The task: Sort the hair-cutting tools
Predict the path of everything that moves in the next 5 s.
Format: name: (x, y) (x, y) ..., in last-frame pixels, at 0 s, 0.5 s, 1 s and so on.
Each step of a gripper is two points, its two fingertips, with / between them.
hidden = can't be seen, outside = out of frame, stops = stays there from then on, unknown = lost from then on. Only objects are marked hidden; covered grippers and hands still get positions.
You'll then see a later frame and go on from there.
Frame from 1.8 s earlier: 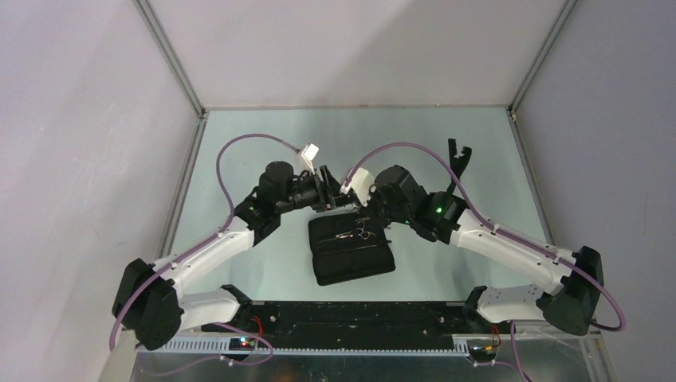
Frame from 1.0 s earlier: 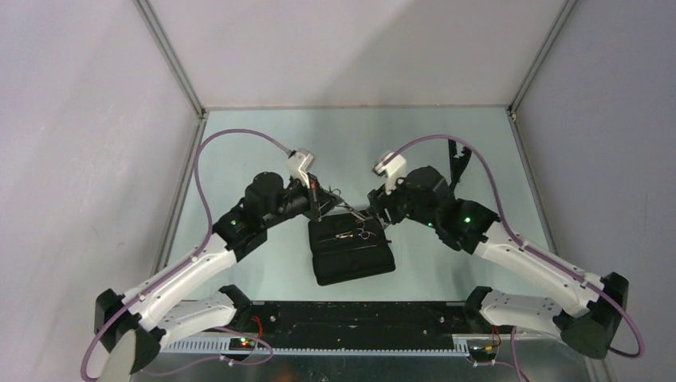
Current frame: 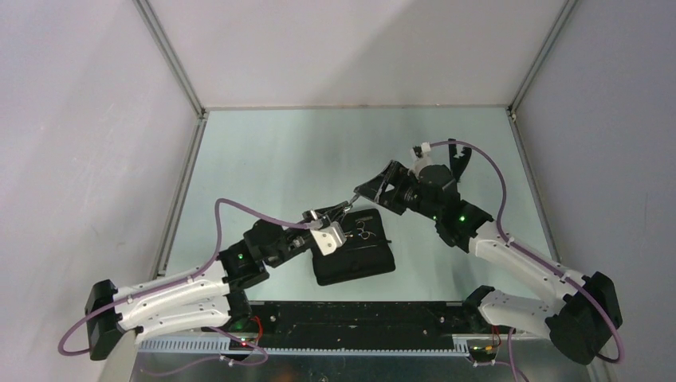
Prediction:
silver scissors: (344, 210) (352, 212) (360, 209) (374, 206) (373, 205) (369, 208) (360, 209) (336, 211) (308, 220) (295, 229) (299, 240)
robot's left gripper: (350, 205)/(350, 205) (356, 210)/(356, 210) (356, 214)/(360, 229) (339, 207)/(362, 232) (343, 201)/(366, 208) (359, 205)/(373, 209) (369, 208)/(369, 208) (344, 209)/(344, 209) (305, 216)/(305, 216) (296, 226)/(296, 226) (306, 241)/(306, 241)
robot's right gripper: (356, 189)/(372, 197) (355, 188)/(362, 195) (359, 184)/(359, 184) (380, 180)/(380, 180) (374, 180)/(374, 180) (369, 185)/(369, 185) (368, 185)/(368, 185) (368, 193)/(379, 194) (381, 250)/(397, 247) (394, 257)/(395, 257) (396, 235)/(396, 235)

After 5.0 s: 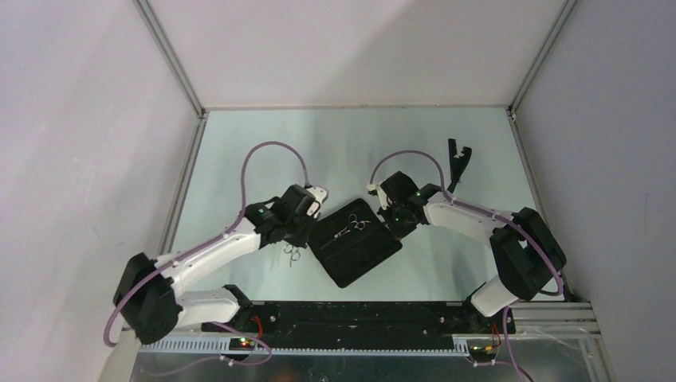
silver scissors: (298, 240) (306, 248) (312, 250) (318, 246) (326, 236) (331, 229) stops
robot's left gripper: (305, 239)/(305, 239) (310, 249)/(310, 249) (316, 255)/(316, 255) (321, 250)/(321, 250) (327, 239)/(327, 239) (329, 231)/(331, 232) (318, 215)/(336, 224) (312, 239)/(319, 242) (318, 239)/(320, 240) (319, 236)/(319, 236) (325, 228)/(325, 228)
robot's right gripper: (396, 236)/(396, 236) (402, 221)/(402, 221) stops

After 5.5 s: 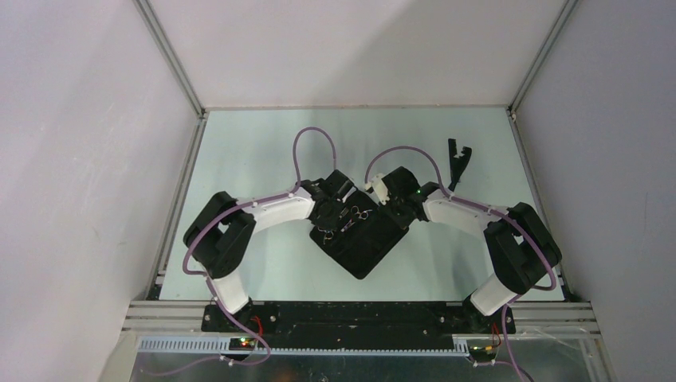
straight black comb: (453, 160) (453, 160) (453, 160) (453, 160) (453, 160) (453, 160) (450, 162) (442, 171) (423, 174) (400, 190) (392, 206)
robot's left gripper: (326, 226)/(328, 227) (311, 209)/(331, 215) (232, 194)/(266, 190) (219, 208)/(252, 203) (218, 206)/(252, 201) (218, 206)/(252, 201) (218, 205)/(252, 200) (218, 206)/(252, 200) (221, 205)/(255, 201) (257, 204)/(286, 206) (311, 194)/(330, 199)
robot's right gripper: (399, 220)/(399, 220) (395, 208)/(409, 197) (436, 179)/(461, 180) (454, 167)/(472, 171) (449, 170)/(463, 172) (449, 175)/(462, 176) (452, 177)/(459, 178) (444, 188)/(451, 188) (426, 196)/(434, 196) (407, 218)/(414, 216) (401, 236)/(408, 234)

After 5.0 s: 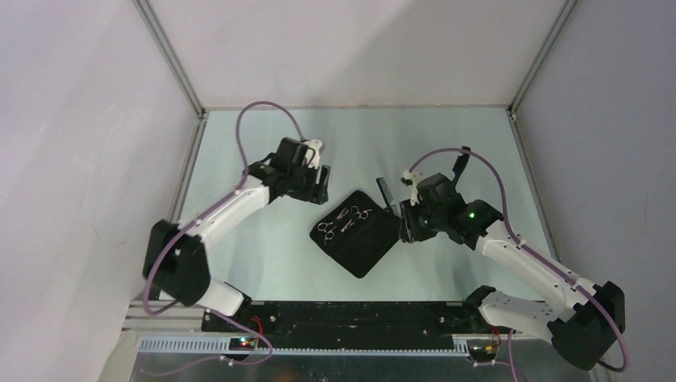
black zip case: (359, 233) (359, 233) (359, 233) (359, 235) (358, 235) (354, 236) (347, 237) (339, 239) stops
silver scissors: (332, 224) (332, 224) (332, 224) (334, 225) (332, 231) (329, 238) (324, 247) (318, 255) stops
silver scissors: (354, 219) (354, 219) (354, 219) (356, 222) (351, 223) (344, 227) (334, 232) (324, 237) stops
straight black comb: (392, 206) (393, 212) (395, 212) (395, 212) (392, 217) (388, 223) (383, 233) (377, 243) (376, 244) (373, 240) (367, 234)
robot's left gripper: (306, 194)/(327, 199) (327, 202)/(337, 206) (336, 207)/(341, 209) (335, 209)/(343, 212) (338, 211)/(339, 212) (316, 227)/(316, 227) (303, 246)/(304, 246) (292, 219)/(309, 213) (323, 196)/(329, 195) (330, 203)/(333, 203) (332, 203)/(334, 203)
robot's right gripper: (401, 235)/(408, 232) (402, 243)/(409, 240) (404, 242)/(411, 240) (404, 243)/(411, 240) (404, 243)/(411, 240) (394, 256)/(401, 252) (389, 275)/(396, 271) (392, 277)/(398, 273) (395, 272)/(402, 267) (392, 267)/(398, 261) (385, 257)/(391, 252)

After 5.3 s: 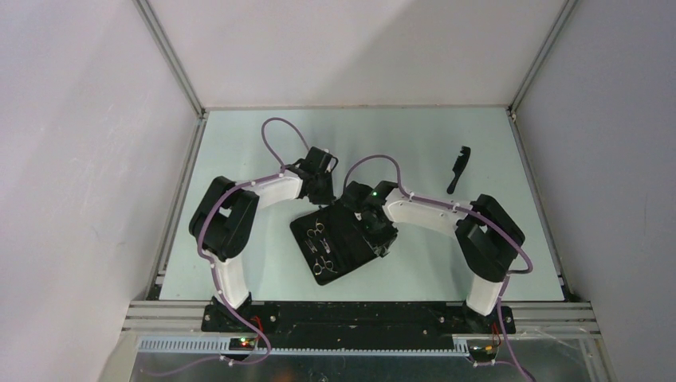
black comb with handle: (458, 170) (458, 170) (458, 170) (458, 170) (458, 170) (458, 170) (458, 170) (449, 185) (439, 200) (429, 231) (426, 247)
robot's left gripper: (332, 203)/(334, 203) (333, 203)/(334, 203) (333, 203)/(334, 203) (329, 203)/(339, 201) (289, 173)/(316, 167) (222, 187)/(256, 180) (213, 199)/(247, 191) (214, 198)/(248, 190) (210, 197)/(244, 189) stops
robot's right gripper: (379, 251)/(386, 247) (370, 244)/(376, 240) (369, 245)/(375, 241) (367, 228)/(386, 219) (418, 186)/(440, 186) (446, 178)/(464, 181) (453, 168)/(467, 171) (455, 168)/(463, 170) (445, 182)/(450, 183) (427, 243)/(432, 243) (412, 224)/(430, 221)

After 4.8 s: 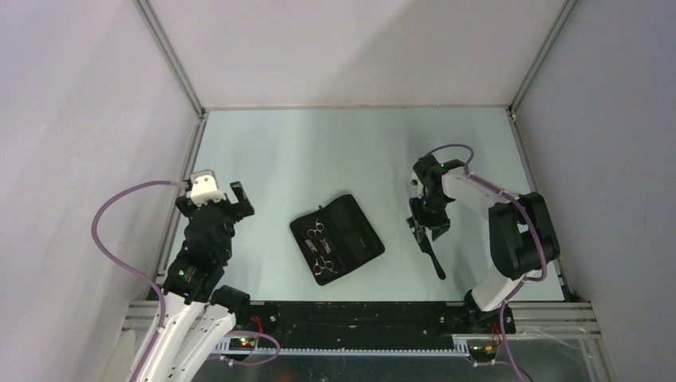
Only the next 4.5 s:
black comb with handle: (426, 247) (426, 247) (426, 247) (426, 247) (425, 240) (416, 236) (397, 236) (374, 243) (362, 249) (359, 253)
robot's left gripper: (207, 198)/(241, 188) (208, 199)/(242, 190) (208, 199)/(242, 190) (208, 199)/(242, 190) (208, 199)/(242, 190) (211, 198)/(245, 190) (262, 195)/(289, 190) (288, 202)/(311, 195) (287, 208)/(310, 201) (286, 211)/(309, 204)
robot's right gripper: (420, 240)/(432, 239) (409, 226)/(426, 222) (407, 226)/(423, 221) (410, 225)/(419, 222) (411, 219)/(419, 216) (404, 212)/(412, 209) (382, 213)/(390, 209) (355, 223)/(362, 218) (342, 233)/(349, 226) (350, 241)/(360, 230)

